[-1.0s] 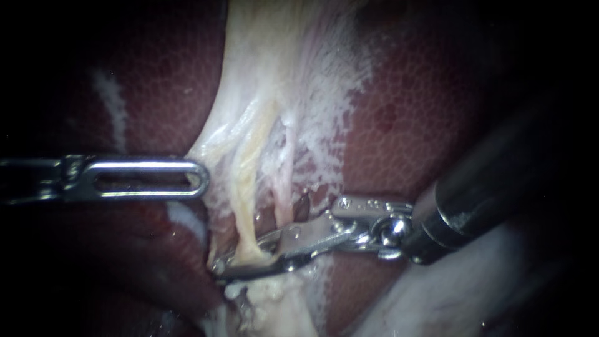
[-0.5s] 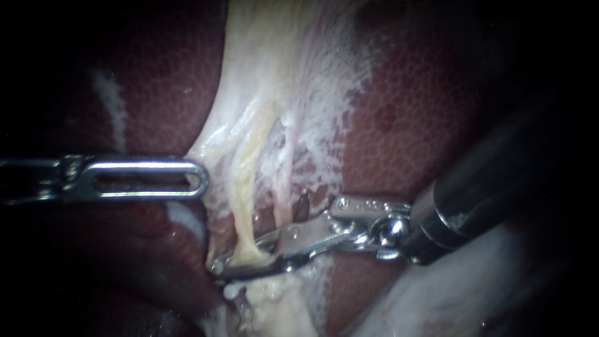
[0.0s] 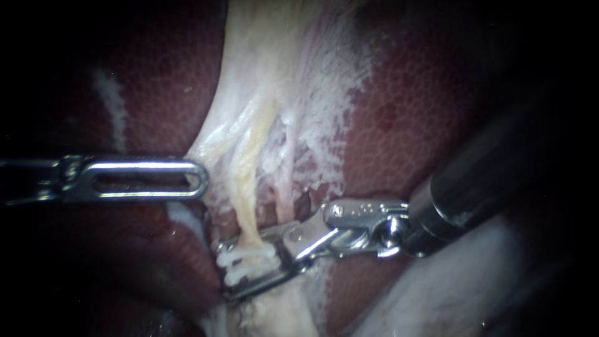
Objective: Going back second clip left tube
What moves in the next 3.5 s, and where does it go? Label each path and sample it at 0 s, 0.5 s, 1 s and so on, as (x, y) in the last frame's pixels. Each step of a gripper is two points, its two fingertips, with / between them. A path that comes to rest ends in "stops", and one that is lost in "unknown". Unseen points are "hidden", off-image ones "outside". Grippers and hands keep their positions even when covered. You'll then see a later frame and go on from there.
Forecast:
white surgical clip: (247, 254) (248, 253) (249, 253) (250, 254) (252, 255) (254, 255) (256, 254) (265, 253)
pale gallbladder tissue with ducts: (263, 140) (263, 140) (263, 141) (264, 141) (264, 141) (265, 142) (267, 142) (275, 144)
left gripper: (208, 179)/(205, 183) (207, 179)/(204, 184) (207, 180)/(204, 185) (207, 180)/(205, 185) (208, 181)/(205, 185) (210, 183)/(207, 187) (212, 183)/(210, 188) (234, 187)/(231, 192)
right gripper: (218, 247)/(228, 298) (217, 242)/(229, 297) (236, 231)/(248, 289) (284, 210)/(296, 271) (332, 189)/(343, 254) (376, 148)/(387, 219) (360, 158)/(370, 229) (360, 159)/(370, 229)

